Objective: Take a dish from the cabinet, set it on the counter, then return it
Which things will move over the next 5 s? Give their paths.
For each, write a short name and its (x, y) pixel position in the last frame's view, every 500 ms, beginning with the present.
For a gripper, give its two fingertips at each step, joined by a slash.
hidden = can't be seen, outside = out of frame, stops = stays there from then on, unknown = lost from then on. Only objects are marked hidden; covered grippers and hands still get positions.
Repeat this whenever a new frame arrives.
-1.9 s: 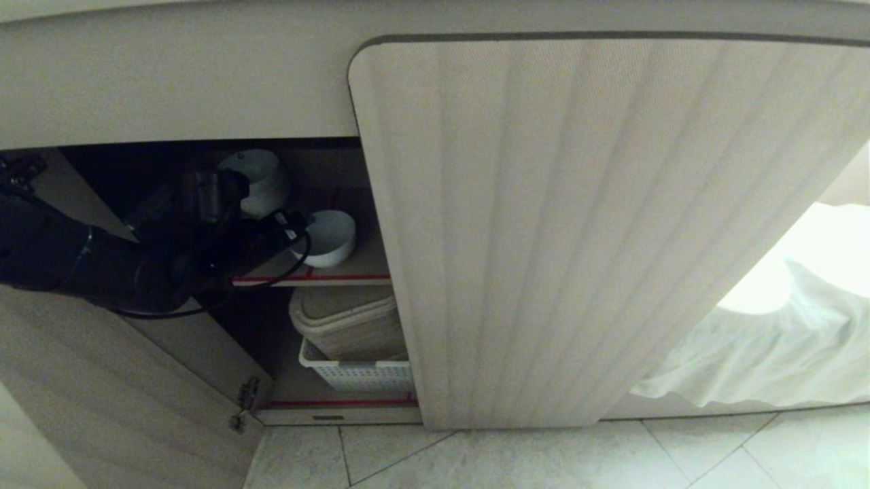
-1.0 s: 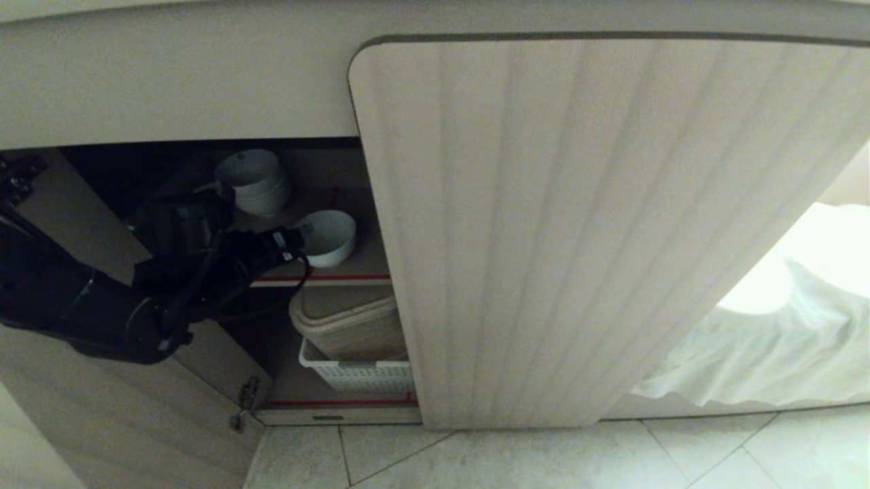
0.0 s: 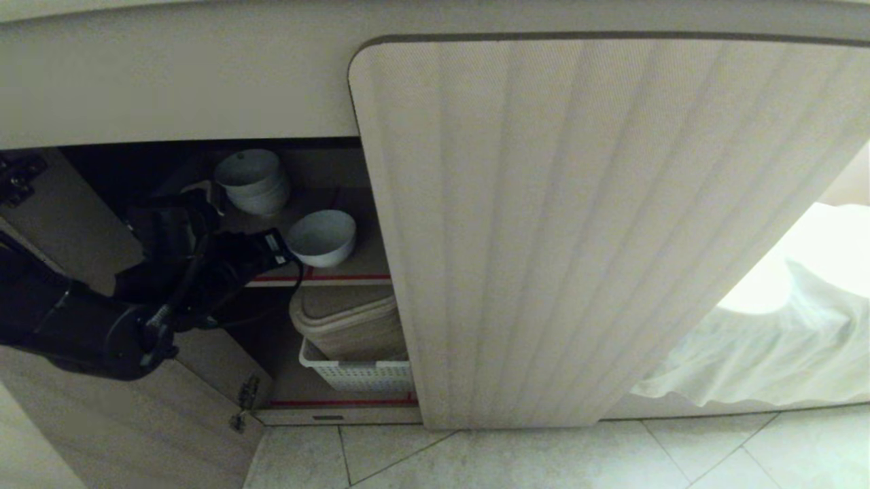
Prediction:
robot's left gripper: (267, 235)/(268, 234) (258, 244)/(260, 243) (247, 250)/(248, 250) (232, 255)/(234, 255) (214, 263)/(216, 262) (189, 271)/(191, 271) (161, 320)/(163, 319) (118, 350)/(121, 349) (79, 377)/(82, 377) (60, 417)/(63, 417) (52, 476)/(55, 476)

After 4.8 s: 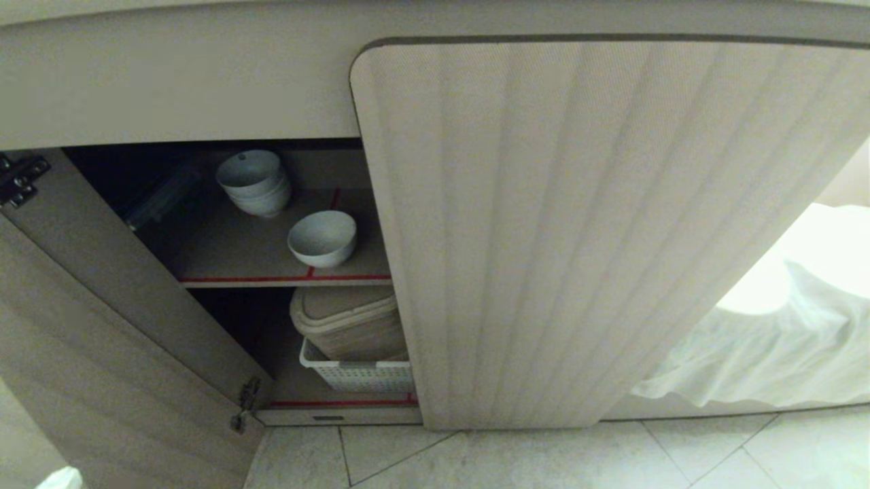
beige ribbed cabinet door: (88, 387) (88, 387) (88, 387) (88, 387) (88, 387) (90, 377) (92, 366) (100, 324) (111, 283) (125, 248) (128, 242)
robot's left gripper: (55, 470)/(58, 470) outside outside stops

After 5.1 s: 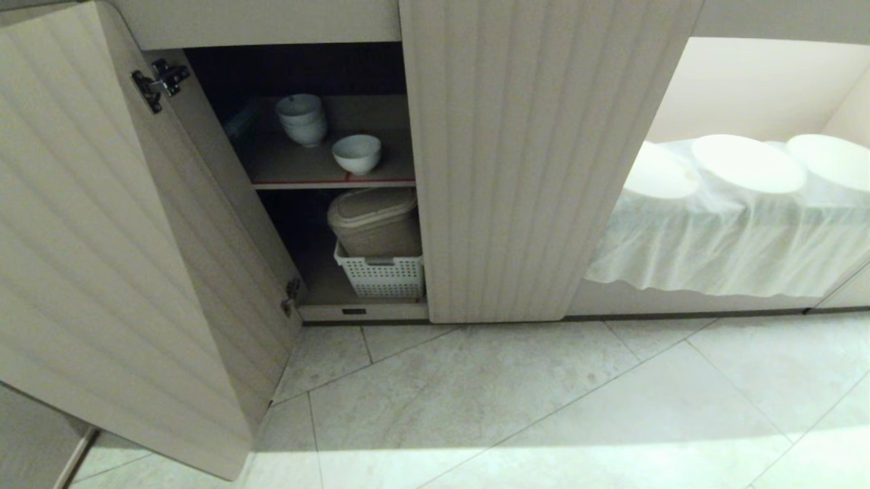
beige ribbed cabinet door: (128, 242) (128, 242) (128, 242) (128, 242) (128, 242) (129, 241) (143, 233) (169, 222) (202, 215) (234, 212) (239, 211)

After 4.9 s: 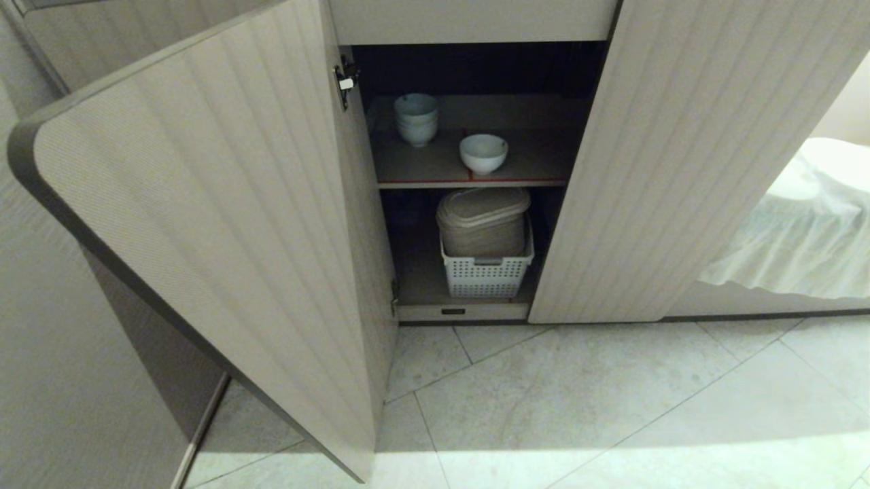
robot's left gripper: outside outside outside outside (83, 485)/(85, 486) (74, 454)/(76, 455) (85, 400)/(88, 400) (120, 336)/(123, 335) (152, 309)/(154, 308) (162, 300)/(164, 299) (169, 295)/(170, 294)

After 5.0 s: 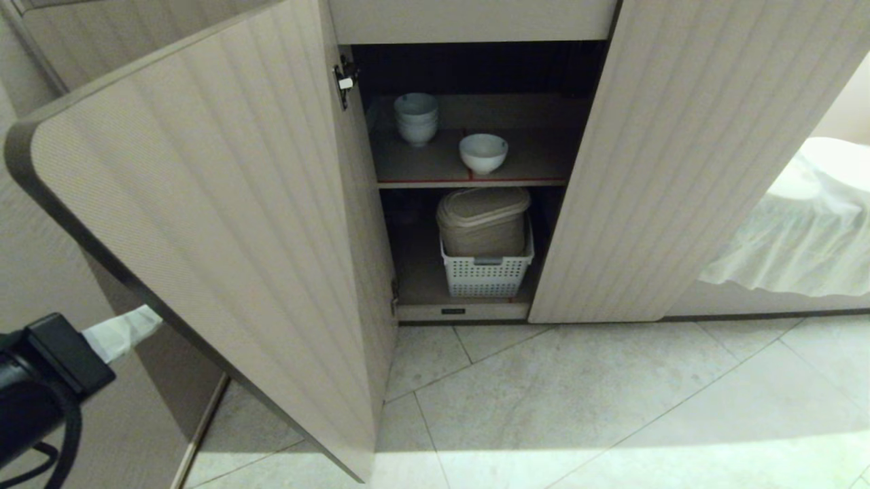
beige ribbed cabinet door: (239, 211) (239, 211) (239, 211) (247, 210) (256, 209) (266, 208) (277, 206) (304, 205) (325, 202) (349, 200) (373, 197)
robot's left gripper: (169, 295)/(170, 294) (176, 296)/(177, 295) (184, 296)/(185, 295) (205, 275)/(205, 273) (238, 252)/(239, 251) (255, 256)/(256, 254) (274, 241)/(274, 240) (299, 240)/(300, 239) (318, 239)/(319, 238) (336, 226)/(337, 225) (353, 218)/(354, 217)

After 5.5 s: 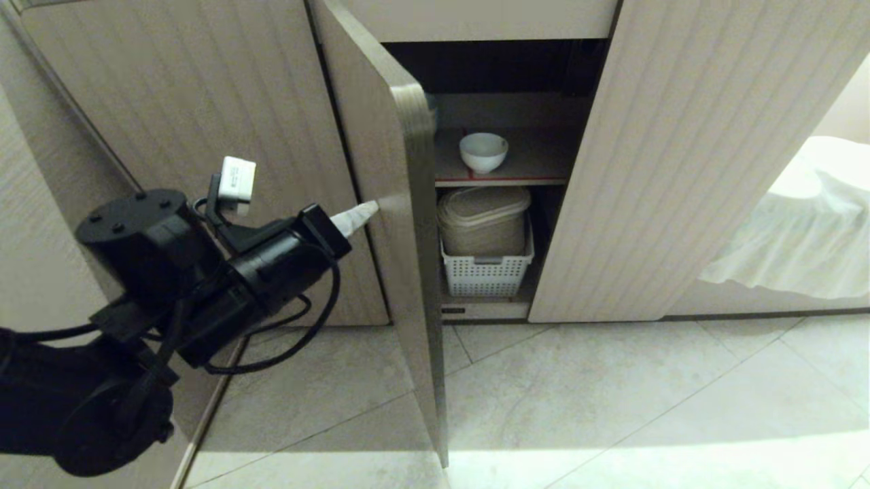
beige ribbed cabinet door: (396, 194) (429, 188) (461, 178) (475, 172) (483, 164) (472, 155) (464, 147) stops
robot's left gripper: (366, 202)/(367, 201) (391, 170)/(392, 169) (422, 138)/(423, 137) (451, 130)/(452, 130) (460, 129)/(461, 128) (454, 117)/(455, 116) (433, 124)/(434, 123) (375, 116)/(376, 116) (260, 122)/(262, 121) (177, 107)/(179, 107) (115, 184)/(118, 184)

